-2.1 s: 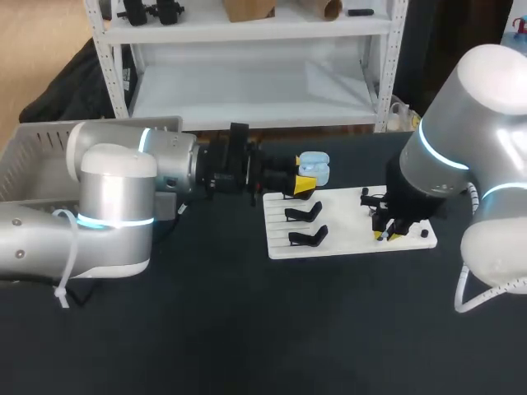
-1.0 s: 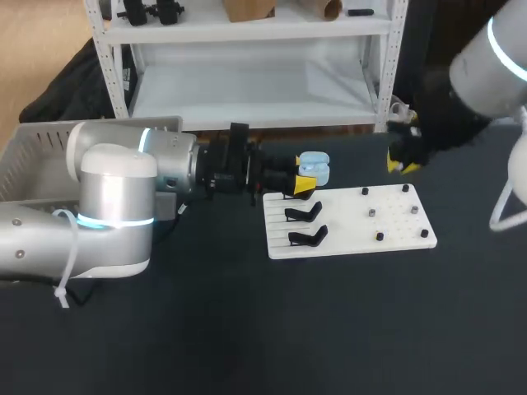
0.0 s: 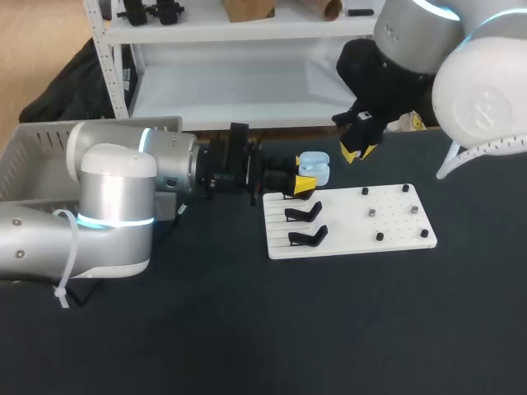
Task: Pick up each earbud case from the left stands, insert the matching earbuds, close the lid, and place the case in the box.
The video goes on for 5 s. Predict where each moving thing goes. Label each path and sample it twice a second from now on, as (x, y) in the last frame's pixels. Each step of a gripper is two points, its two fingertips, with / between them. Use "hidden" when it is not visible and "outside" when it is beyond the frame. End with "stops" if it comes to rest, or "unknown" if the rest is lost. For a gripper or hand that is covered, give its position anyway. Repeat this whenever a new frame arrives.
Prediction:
light blue earbud: (357, 155) (336, 152) (321, 152) (314, 158) (310, 161) (310, 161) (310, 162) stops
robot's right gripper: (351, 157)/(358, 155) (337, 154)/(343, 150) (316, 153)/(322, 148) (309, 160)/(316, 155) (305, 163)/(312, 159) (305, 163)/(312, 159) (304, 163)/(311, 159) (304, 164)/(311, 160) stops

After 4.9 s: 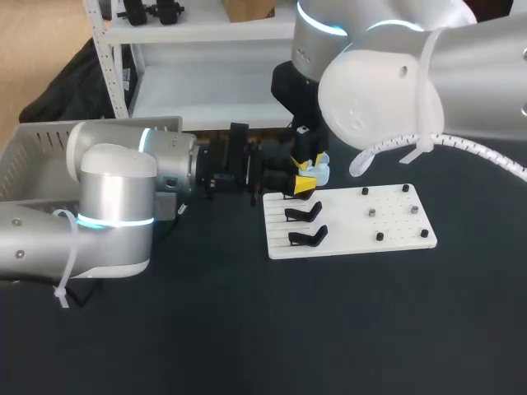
robot's right gripper: (304, 167)/(311, 163) (303, 167)/(310, 163) (295, 163)/(314, 153) (317, 160)/(338, 149) (324, 169)/(346, 158) (324, 170)/(346, 159) (320, 168)/(343, 156) (316, 162)/(344, 149) (319, 138)/(362, 121) (318, 139)/(360, 125) (317, 150)/(358, 137)

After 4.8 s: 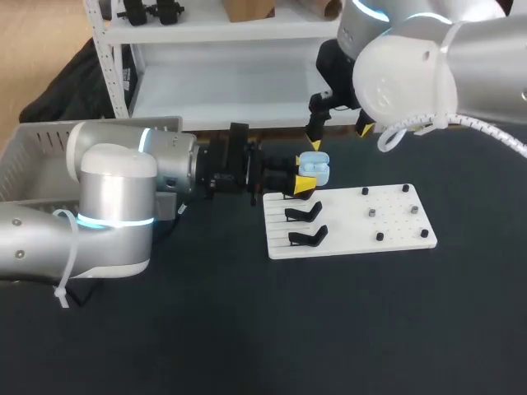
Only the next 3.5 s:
light blue earbud case: (314, 169) (314, 171) (310, 169) (298, 162) (247, 140) (181, 137) (131, 133) (119, 137)
robot's left gripper: (315, 171)/(315, 180) (315, 171)/(315, 181) (315, 171)/(315, 181) (303, 159)/(304, 168) (250, 138)/(251, 147) (177, 139)/(182, 146) (125, 131)/(131, 136) (113, 124)/(122, 135)
robot's right gripper: (318, 146)/(359, 133) (318, 156)/(359, 143) (323, 139)/(364, 128) (349, 149)/(388, 139) stops

